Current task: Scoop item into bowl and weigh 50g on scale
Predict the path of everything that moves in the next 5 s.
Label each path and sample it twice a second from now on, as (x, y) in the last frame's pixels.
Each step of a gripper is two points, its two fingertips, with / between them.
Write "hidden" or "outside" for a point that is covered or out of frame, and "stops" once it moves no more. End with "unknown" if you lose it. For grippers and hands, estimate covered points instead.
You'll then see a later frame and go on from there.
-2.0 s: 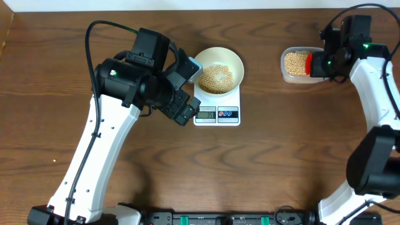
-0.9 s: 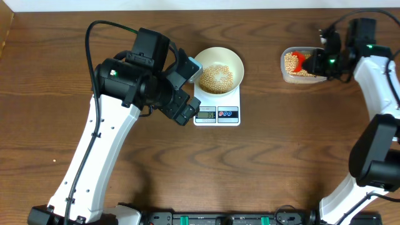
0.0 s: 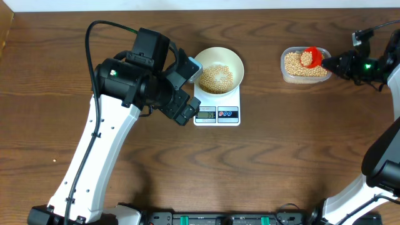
red measuring scoop: (314, 58) (289, 47) (255, 49) (236, 57) (230, 62) (227, 67) (227, 67) (227, 66) stops
robot's right gripper: (322, 62)/(322, 62) (301, 51)/(301, 51) (267, 52)/(267, 52) (246, 60)/(246, 60) (240, 65)/(240, 65) (236, 69)/(236, 69) stops

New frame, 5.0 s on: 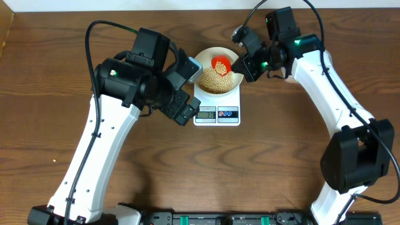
robot's right gripper: (233, 68)/(233, 68) (235, 67)/(235, 67) (238, 64)/(238, 64) (238, 65)/(238, 65) (241, 64)/(241, 64) (236, 66)/(236, 66) (235, 67)/(235, 67) stops

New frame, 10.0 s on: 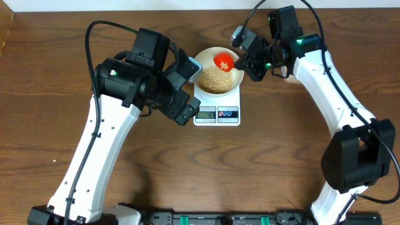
red measuring scoop: (226, 62) (226, 61) (226, 60) (228, 58) (232, 55) (230, 58) (227, 62) (226, 64) (225, 65) stops
robot's right gripper: (237, 65)/(237, 65) (237, 65)/(237, 65) (237, 64)/(237, 64) (245, 57)/(245, 57) (245, 57)/(245, 57) (238, 62)/(238, 62) (236, 66)/(236, 66) (236, 68)/(236, 68) (236, 67)/(236, 67) (233, 69)/(233, 69) (232, 70)/(232, 70)

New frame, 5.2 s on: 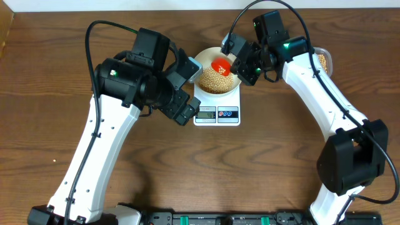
red measuring scoop: (223, 67) (221, 67) (221, 65) (221, 64) (231, 56) (251, 39) (272, 23) (306, 14) (328, 10) (318, 27) (316, 48)
robot's right gripper: (232, 70)/(232, 70) (233, 70)/(233, 70) (231, 68)/(231, 68) (232, 67)/(232, 67) (232, 66)/(232, 66) (248, 53)/(248, 53) (290, 28)/(290, 28) (332, 17)/(332, 17) (340, 16)/(340, 16) (329, 32)/(329, 32) (325, 56)/(325, 56)

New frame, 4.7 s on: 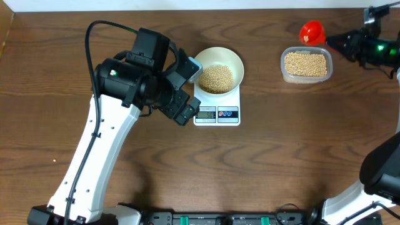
red measuring scoop: (315, 34) (316, 54) hidden hidden hidden (320, 63) (315, 63) (310, 67) (309, 69) (311, 70) (314, 72)
robot's right gripper: (326, 41)/(326, 41) (327, 59)/(327, 59) (326, 64)/(326, 64) (318, 64)/(318, 64) (323, 61)/(323, 61) (317, 60)/(317, 60) (318, 61)/(318, 61) (313, 69)/(313, 69) (310, 69)/(314, 74) (311, 70)/(318, 80) (308, 73)/(322, 89)

